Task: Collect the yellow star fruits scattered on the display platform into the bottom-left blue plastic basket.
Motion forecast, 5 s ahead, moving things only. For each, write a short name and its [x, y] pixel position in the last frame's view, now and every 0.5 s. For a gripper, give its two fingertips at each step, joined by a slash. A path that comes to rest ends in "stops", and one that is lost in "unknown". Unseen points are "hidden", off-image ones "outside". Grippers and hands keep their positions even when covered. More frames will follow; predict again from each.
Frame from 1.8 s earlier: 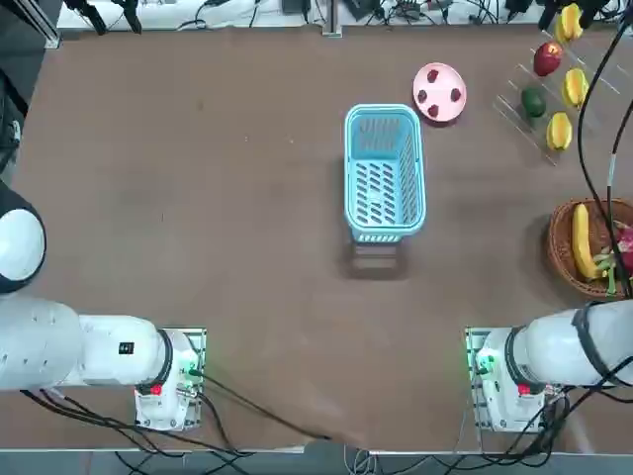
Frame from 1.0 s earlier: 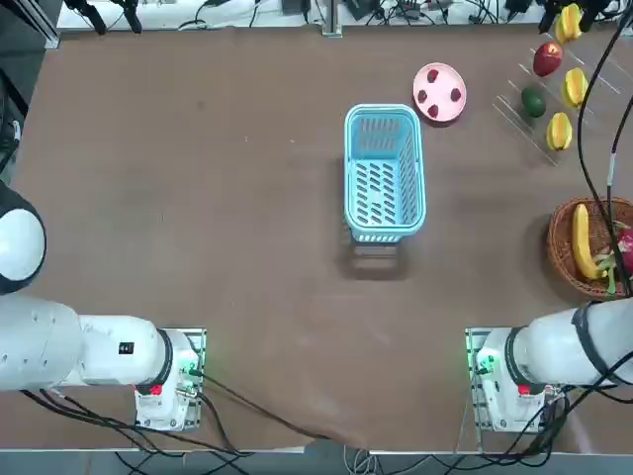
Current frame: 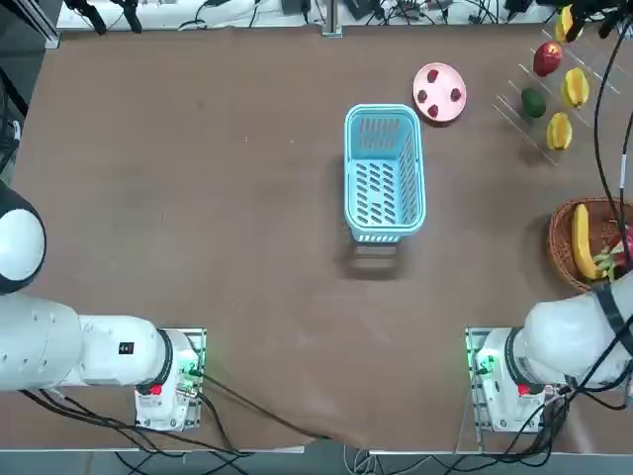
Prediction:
right gripper: [570, 40]/[602, 37] [568, 20]/[598, 19] [570, 11]/[598, 10] [573, 14]/[600, 12] [569, 17]/[597, 16] [564, 18]/[591, 20] [560, 20]/[586, 22] [564, 19]/[582, 21] [568, 18]/[580, 19] [570, 16]/[581, 17] [562, 5]/[572, 6]

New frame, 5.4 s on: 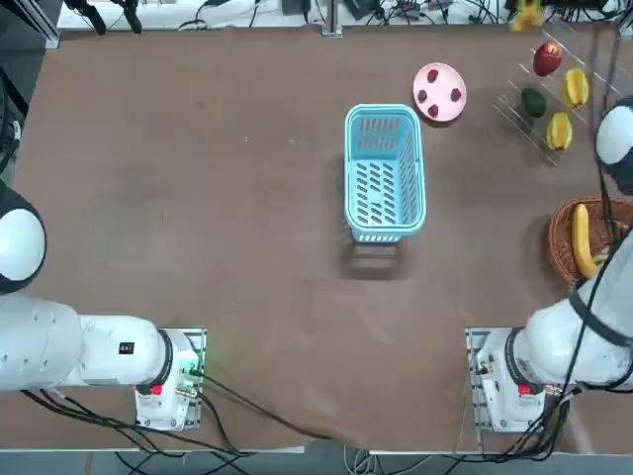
yellow star fruit: [527, 14] [453, 80] [408, 135] [384, 186] [368, 214] stops
right gripper: [527, 3]/[538, 5] [450, 69]/[460, 72] [404, 123]/[414, 127] [399, 135]/[417, 145] [433, 104]/[462, 118] [498, 63]/[531, 70] [561, 72]/[590, 74] [578, 75]/[606, 72] [580, 75]/[606, 72] [576, 74]/[601, 73] [573, 75]/[597, 76]

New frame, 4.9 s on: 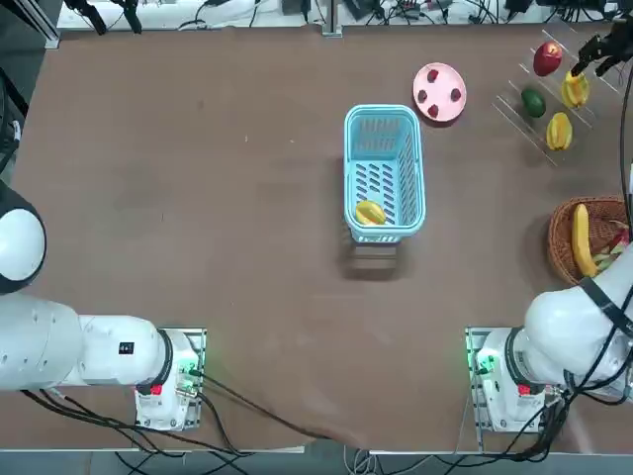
yellow star fruit: [575, 88] [575, 89] [574, 89] [573, 90] [572, 90] [567, 86] [528, 88] [450, 110] [403, 138] [394, 161] [385, 184]
right gripper: [574, 74]/[598, 75] [570, 77]/[594, 77] [569, 78]/[591, 78] [570, 79]/[587, 78] [570, 80]/[584, 78] [566, 74]/[579, 72] [526, 74]/[540, 72] [448, 96]/[460, 97] [416, 105]/[430, 109] [436, 88]/[457, 95] [457, 72]/[485, 80]

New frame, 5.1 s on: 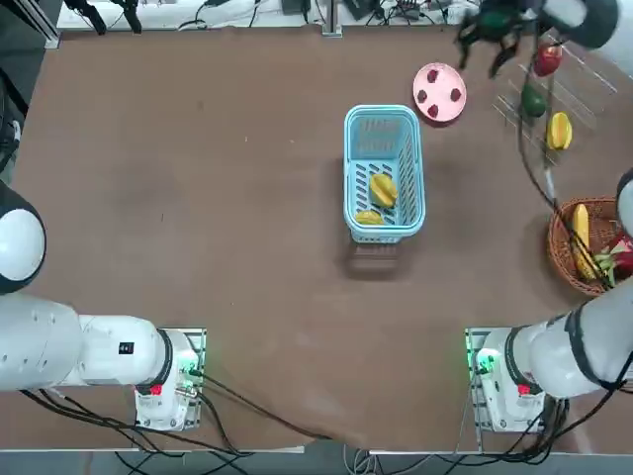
yellow star fruit: [559, 132] [559, 132] [559, 132] [559, 132] [559, 132] [559, 132] [559, 132] [559, 132] [560, 132] [560, 129] [534, 129]
right gripper: [462, 67]/[492, 76] [503, 77]/[532, 85] [544, 87]/[573, 93] [558, 112]/[587, 121] [559, 121]/[586, 131] [557, 125]/[584, 135] [555, 129]/[582, 138] [556, 130]/[578, 137] [558, 130]/[573, 134] [560, 125]/[572, 128] [533, 123]/[545, 126]

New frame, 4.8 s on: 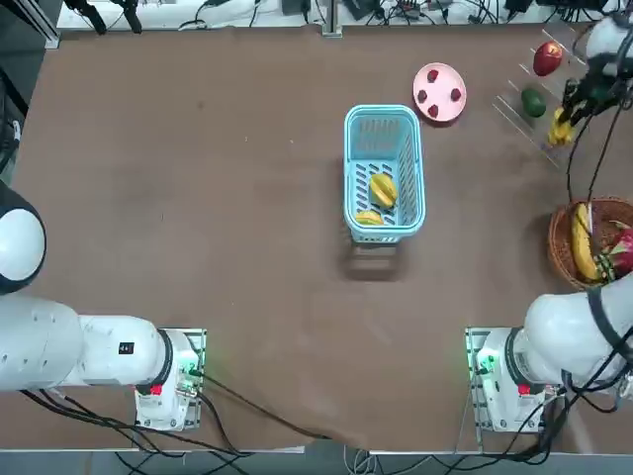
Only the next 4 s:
yellow star fruit: [561, 127] [508, 132] [455, 137] [402, 142] [398, 166] [395, 189] [393, 206] stops
right gripper: [561, 121]/[573, 124] [506, 125]/[517, 128] [451, 129]/[462, 133] [397, 133]/[407, 138] [433, 109]/[453, 116] [469, 86]/[499, 94] [503, 63]/[541, 72] [527, 41]/[567, 45] [551, 19]/[593, 19]

